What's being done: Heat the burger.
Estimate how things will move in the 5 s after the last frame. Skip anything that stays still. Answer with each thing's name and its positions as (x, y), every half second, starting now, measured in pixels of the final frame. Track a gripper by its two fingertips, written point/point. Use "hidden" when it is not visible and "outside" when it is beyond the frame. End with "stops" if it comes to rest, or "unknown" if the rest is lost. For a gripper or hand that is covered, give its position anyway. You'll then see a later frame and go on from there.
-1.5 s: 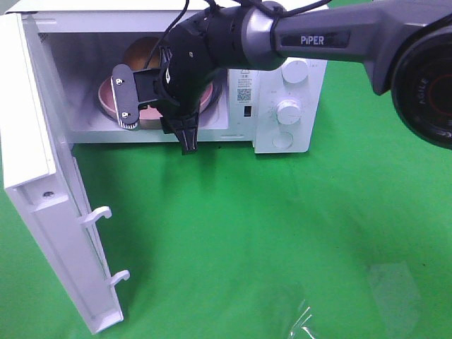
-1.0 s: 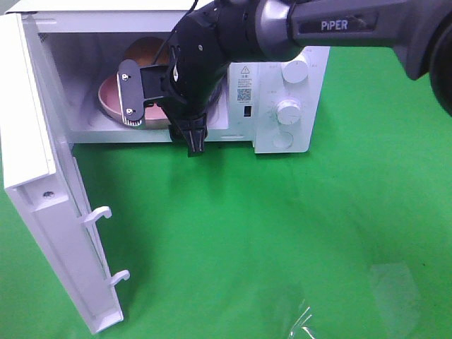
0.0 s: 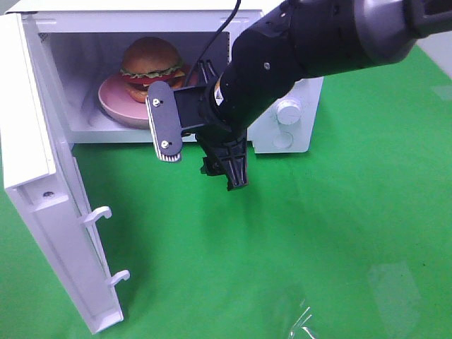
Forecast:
right gripper: (206, 168)/(202, 113) (242, 176)/(252, 126) (277, 183)/(302, 139) (332, 178)/(372, 138) (383, 164)/(432, 124) outside outside outside outside outside outside

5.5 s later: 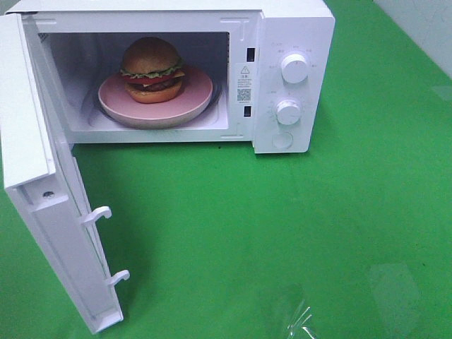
white microwave door: (51, 164) (51, 164) (51, 164) (51, 164) (51, 164) (51, 164) (61, 158) (113, 129) (133, 107) (142, 91) (142, 90)
left gripper: outside outside outside outside outside outside outside (83, 133)/(86, 140) (115, 114)/(118, 120) (155, 92)/(158, 97) (192, 77)/(196, 82)

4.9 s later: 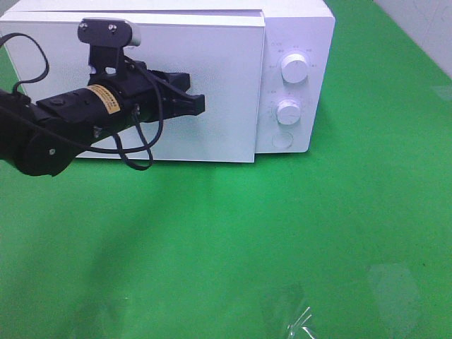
left gripper: (185, 77)/(189, 82) (218, 78)/(222, 83) (211, 85)/(216, 88) (204, 113)/(212, 116) (167, 156)/(178, 160) outside outside outside outside outside outside

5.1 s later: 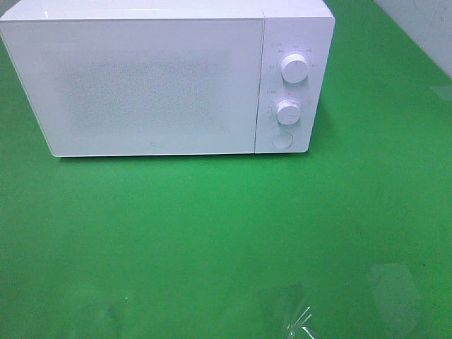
right gripper: outside outside outside outside outside outside outside (408, 79)/(442, 77) (356, 110)/(415, 107) (321, 131)/(384, 131) (297, 126)/(356, 126)

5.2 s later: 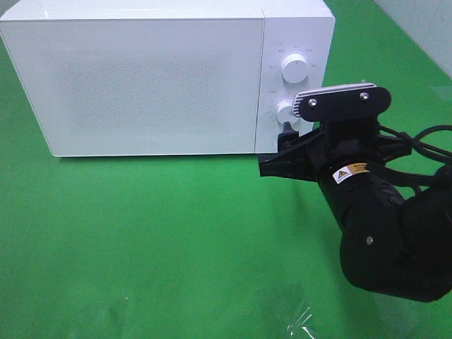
right gripper: (287, 127)/(344, 128) (272, 114)/(323, 114) (269, 107)/(316, 108) (266, 108)/(311, 109) (268, 111)/(309, 111) (272, 109)/(304, 113) (279, 106)/(298, 117) (285, 102)/(292, 122) (289, 101)/(287, 124) (286, 100)/(284, 127) (277, 97)/(277, 134)

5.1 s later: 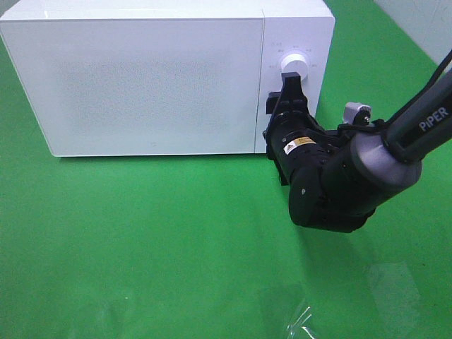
right gripper: (275, 97)/(275, 136) (267, 103)/(275, 143) (232, 124)/(268, 150) (242, 155)/(244, 113) (302, 150)/(347, 113) (403, 157)/(448, 120) outside outside outside outside outside

